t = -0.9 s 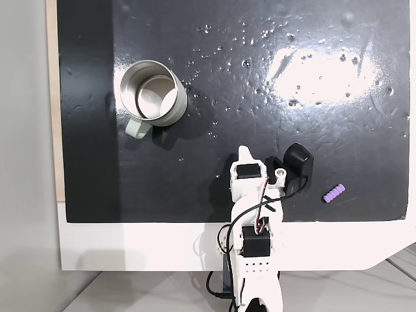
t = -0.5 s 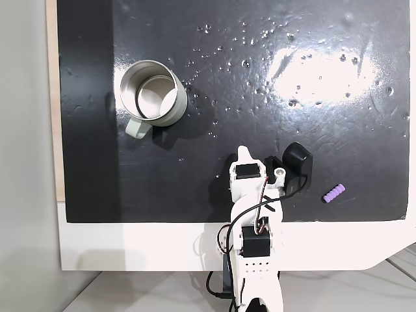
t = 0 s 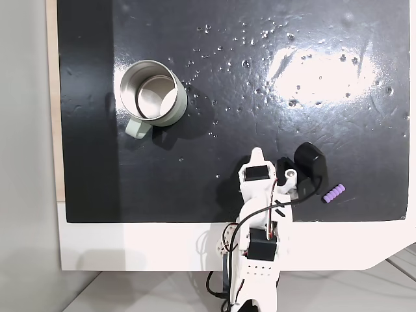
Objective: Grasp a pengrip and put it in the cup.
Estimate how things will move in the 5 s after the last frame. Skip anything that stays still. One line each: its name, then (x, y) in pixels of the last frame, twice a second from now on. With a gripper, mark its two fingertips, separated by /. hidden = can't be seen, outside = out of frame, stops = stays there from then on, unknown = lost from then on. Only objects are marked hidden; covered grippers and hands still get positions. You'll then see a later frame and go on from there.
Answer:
purple pen grip: (334, 193) hidden hidden hidden hidden (334, 193) (334, 193) (334, 193) (336, 189) (339, 183) (318, 138)
gripper: (262, 149)/(262, 149) (282, 171)/(282, 171) (299, 189)/(299, 189) (325, 184)/(325, 184) (325, 186)/(325, 186) (329, 196)/(325, 189) (335, 201)/(324, 180) (341, 198)/(331, 178) (341, 196)/(340, 194) (345, 183)/(345, 182) (329, 138)/(329, 137)

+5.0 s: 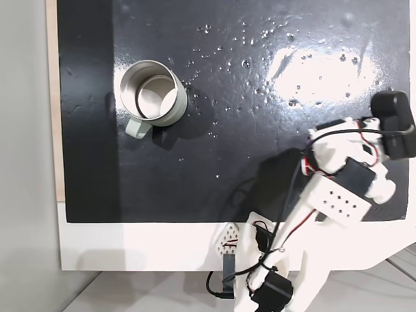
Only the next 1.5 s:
gripper: (329, 138)/(329, 137) (249, 109)/(249, 108) (181, 85)/(180, 84) (150, 86)/(149, 85)

